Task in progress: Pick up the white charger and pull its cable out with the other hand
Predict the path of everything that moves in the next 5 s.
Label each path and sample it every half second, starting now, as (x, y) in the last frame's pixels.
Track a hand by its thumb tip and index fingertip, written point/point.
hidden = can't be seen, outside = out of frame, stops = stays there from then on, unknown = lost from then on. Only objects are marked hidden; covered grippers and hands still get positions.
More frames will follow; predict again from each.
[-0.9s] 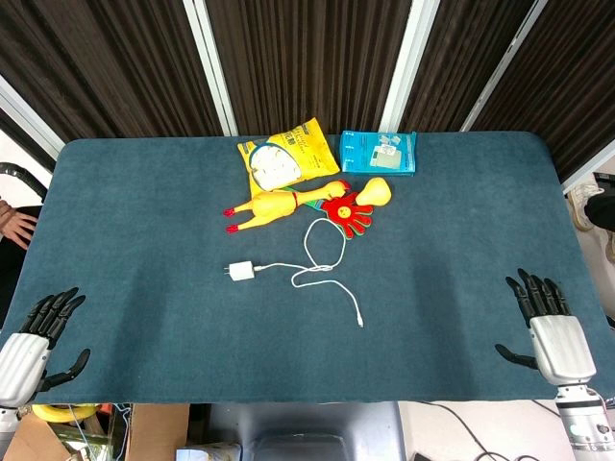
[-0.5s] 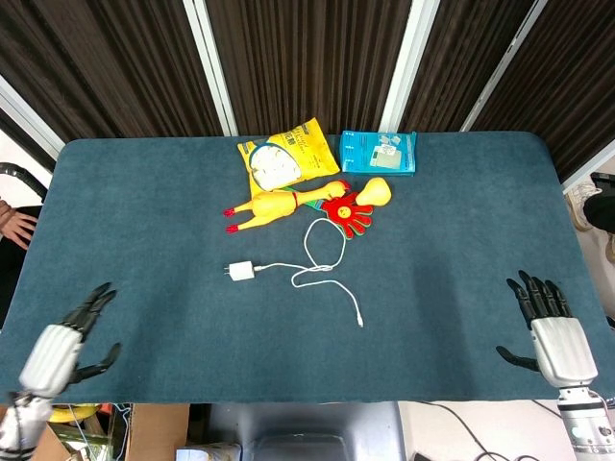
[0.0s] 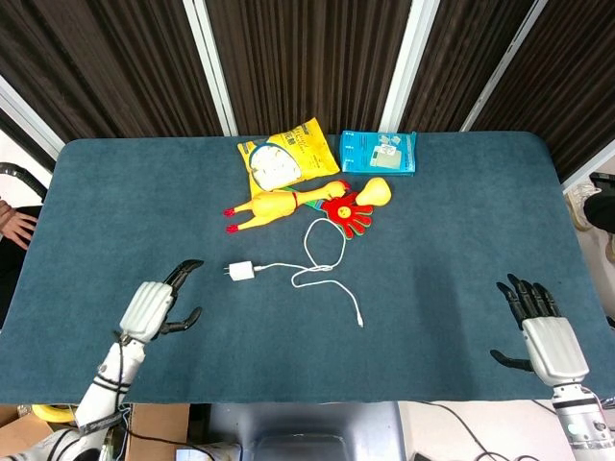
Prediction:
white charger: (241, 271) (241, 271) (241, 271) (241, 271) (242, 272) (250, 280) (234, 292) (226, 297) (230, 300) (234, 302) (235, 301)
white USB cable: (318, 266) (318, 266) (318, 266) (318, 266) (318, 266) (320, 268) (311, 275) (304, 279) stops
left robot hand: (200, 308)/(203, 262) (235, 297)/(240, 255) (247, 288)/(252, 253) (246, 284)/(250, 256) (247, 281)/(248, 260) (255, 288)/(255, 268) (240, 300)/(240, 281) (233, 305)/(233, 286) (237, 308)/(239, 289) (240, 309)/(242, 289) (242, 308)/(244, 289)
right robot hand: (491, 352)/(497, 283) (492, 349)/(498, 281) (495, 349)/(502, 280) (498, 348)/(507, 280) (501, 347)/(512, 278) (487, 347)/(493, 280) (443, 332)/(443, 271) (346, 306)/(342, 266) (291, 303)/(288, 273) (268, 304)/(265, 279) (259, 303)/(258, 282)

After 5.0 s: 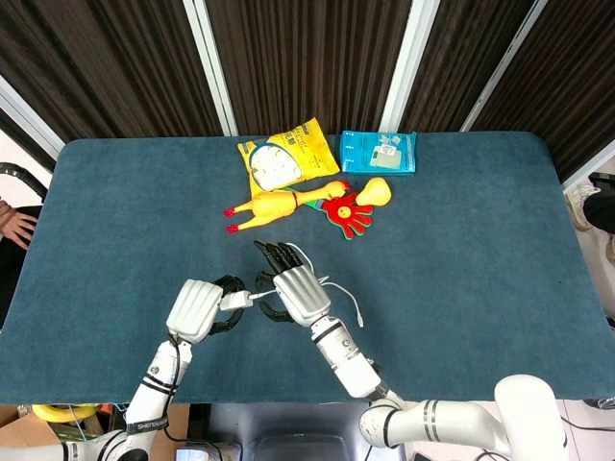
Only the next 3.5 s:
white charger: (235, 301) (233, 301) (232, 302) (231, 301) (225, 298) (214, 302) (237, 295) (239, 294)
white USB cable: (307, 281) (307, 281) (307, 281) (307, 281) (319, 281) (335, 281) stops
left robot hand: (242, 308)/(244, 289) (240, 309)/(242, 290) (239, 309)/(241, 290) (237, 308)/(239, 289) (231, 305)/(234, 286) (219, 308)/(221, 289) (212, 306)/(224, 268) (146, 315)/(146, 264)
right robot hand: (259, 303)/(258, 282) (254, 302)/(253, 288) (251, 301)/(251, 290) (255, 299)/(255, 289) (292, 286)/(292, 276) (341, 284)/(340, 273) (350, 306)/(339, 251) (440, 329)/(437, 266)

